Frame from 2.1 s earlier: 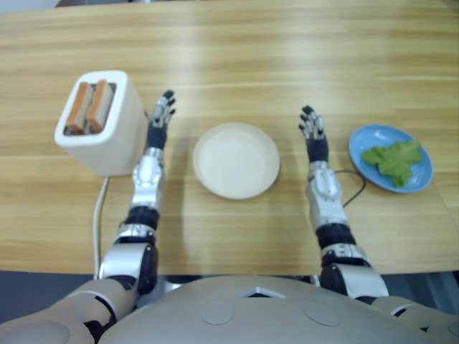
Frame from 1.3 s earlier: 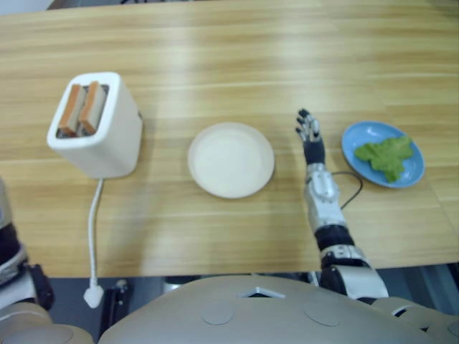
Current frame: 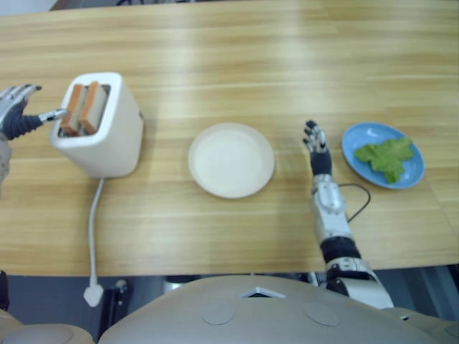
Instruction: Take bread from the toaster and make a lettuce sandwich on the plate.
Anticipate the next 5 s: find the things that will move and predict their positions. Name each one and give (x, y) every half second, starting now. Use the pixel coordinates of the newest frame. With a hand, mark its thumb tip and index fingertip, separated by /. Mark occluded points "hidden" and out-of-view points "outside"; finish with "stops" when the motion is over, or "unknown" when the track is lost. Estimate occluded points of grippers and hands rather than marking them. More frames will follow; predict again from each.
bread slice: (75, 115) (75, 115) (75, 115) (77, 115) (68, 99) (41, 61) (35, 40) (111, 88) (187, 136) (232, 165) (233, 166)
left robot hand: (67, 112)/(41, 87) (78, 120)/(56, 93) (77, 121)/(63, 98) (79, 122)/(70, 103) (81, 123)/(70, 103) outside outside outside outside (228, 147)/(235, 122) (226, 145)/(233, 98)
right robot hand: (322, 145)/(311, 121) (323, 148)/(312, 123) (327, 149)/(316, 124) (328, 149)/(317, 125) (329, 149)/(317, 125) (329, 150)/(317, 125) (329, 150)/(318, 126) (328, 149)/(316, 126) (326, 149)/(315, 127) (326, 148)/(315, 125) (345, 134)/(347, 102)

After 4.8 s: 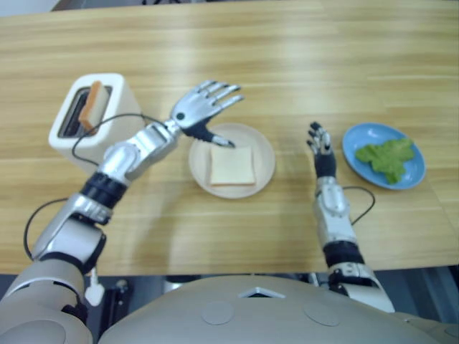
green lettuce leaf: (386, 158) (390, 161) (386, 158) (382, 156) (378, 153) (382, 150) (391, 158) (347, 136) (286, 128) (229, 141) (226, 159)
blue plate: (382, 155) (387, 159) (385, 157) (382, 155) (380, 153) (387, 153) (390, 161) stops
left robot hand: (235, 145)/(243, 97) (214, 143)/(217, 101) (207, 142)/(208, 103) (200, 141)/(199, 104) (192, 140)/(191, 105) (193, 143)/(192, 108) (193, 143)/(192, 108) (191, 141)/(190, 106) (185, 135)/(183, 101) (175, 128)/(173, 94) (173, 127)/(168, 93)
right robot hand: (328, 148)/(316, 123) (372, 114)/(394, 70) (369, 133)/(391, 95) (366, 151)/(388, 120) (363, 170)/(384, 145) (386, 159)/(391, 143) (389, 170)/(392, 154) (362, 141)/(359, 126) (306, 126)/(300, 114) (246, 137)/(240, 126) (250, 156)/(244, 145)

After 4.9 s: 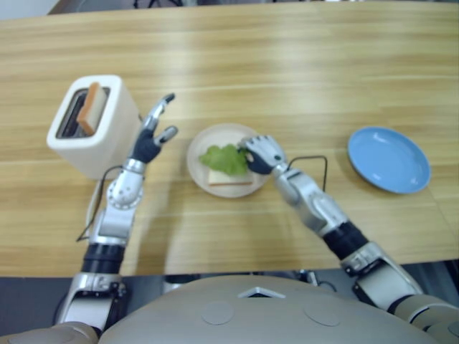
bread slice: (94, 113) (94, 113) (94, 113) (94, 113) (94, 113) (91, 109) (84, 70) (158, 84) (219, 129) (230, 145) (233, 155)
green lettuce leaf: (226, 159) (227, 161) (228, 163) (229, 165) (229, 165) (229, 165) (229, 165) (230, 165) (231, 166) stops
left robot hand: (177, 129)/(174, 95) (154, 117)/(143, 84) (131, 106)/(112, 72) (108, 94)/(80, 60) (106, 118)/(80, 94) (93, 112)/(78, 93) (71, 59)/(57, 44) (140, 63)/(134, 49) (210, 108)/(207, 97) (222, 126)/(220, 117) (225, 136)/(222, 127)
right robot hand: (247, 156)/(240, 146) (262, 156)/(261, 138) (277, 155)/(282, 130) (292, 155)/(303, 122) (292, 152)/(305, 119) (294, 153)/(307, 120) (295, 153)/(309, 121) (296, 153)/(309, 122) (297, 152)/(310, 121) (297, 151)/(311, 121) (294, 153)/(307, 123)

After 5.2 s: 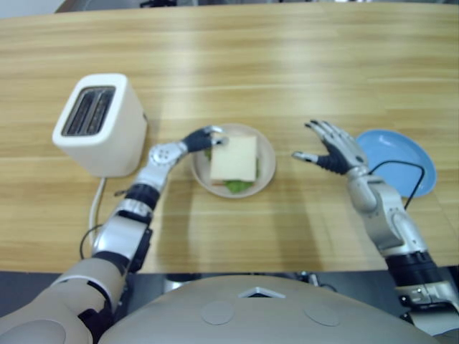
bread slice: (234, 167) (232, 165) (228, 164) (224, 163) (220, 166) (222, 166) (224, 165) (225, 163) (223, 164) (227, 145) (229, 131)
bread slice: (234, 158) (233, 161) (229, 161) (224, 161) (221, 164) (224, 164) (225, 162) (227, 161) (224, 161) (226, 143) (228, 129)
green lettuce leaf: (234, 168) (232, 167) (227, 166) (223, 164) (218, 167) (220, 168) (221, 167) (223, 166) (221, 166) (224, 148) (227, 133)
beige plate: (233, 161) (231, 158) (226, 158) (221, 157) (218, 160) (219, 159) (221, 158) (222, 158) (220, 158) (227, 140) (229, 126)
blue plate: (394, 163) (394, 163) (391, 163) (388, 163) (384, 161) (388, 161) (390, 162) stops
left robot hand: (227, 140)/(223, 131) (224, 145)/(220, 136) (220, 145)/(217, 136) (217, 146)/(213, 137) (228, 111)/(229, 64) (220, 124)/(219, 79) (194, 165)/(197, 139) (165, 214)/(172, 211) (189, 216)/(195, 214) (192, 178)/(197, 173) (195, 153)/(201, 146)
right robot hand: (293, 155)/(305, 125) (246, 189)/(244, 147) (234, 198)/(229, 157) (223, 206)/(215, 168) (221, 209)/(212, 171) (230, 198)/(221, 155) (252, 217)/(243, 190) (278, 242)/(268, 236) (255, 216)/(247, 212) (257, 181)/(251, 175) (263, 155)/(258, 140)

